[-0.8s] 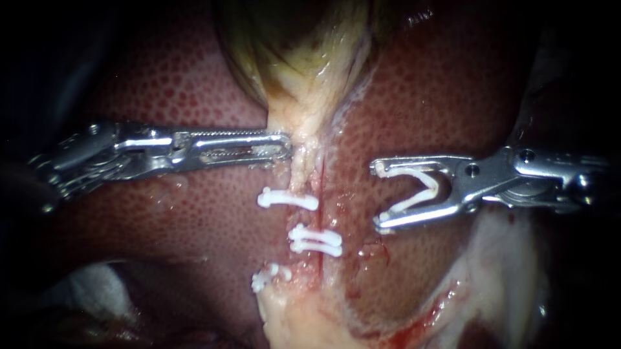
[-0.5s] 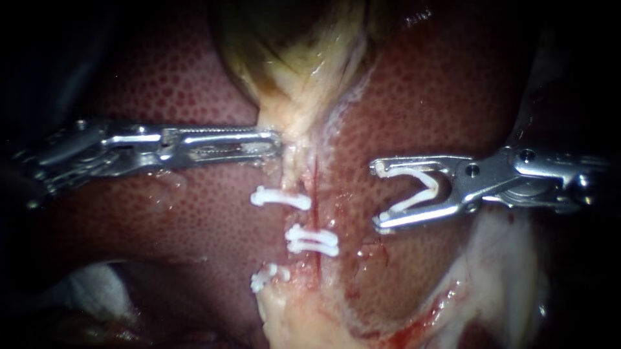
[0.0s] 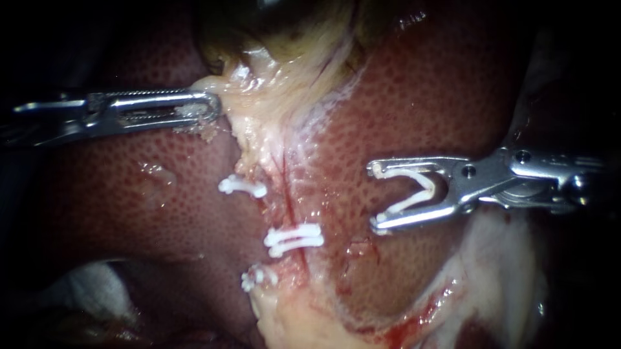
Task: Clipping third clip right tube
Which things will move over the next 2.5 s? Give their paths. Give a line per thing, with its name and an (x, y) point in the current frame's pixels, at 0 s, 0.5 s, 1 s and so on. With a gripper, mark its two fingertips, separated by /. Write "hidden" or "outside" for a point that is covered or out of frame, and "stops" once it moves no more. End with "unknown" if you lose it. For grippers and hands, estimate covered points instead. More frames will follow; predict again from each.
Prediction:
white surgical clip: (405, 192) (349, 204) (307, 214) (294, 216) (292, 210) (290, 203)
right gripper: (369, 168)/(373, 226) (319, 181)/(318, 234) (281, 193)/(278, 241) (266, 199)/(266, 241) (261, 199)/(264, 230) (259, 199)/(261, 214)

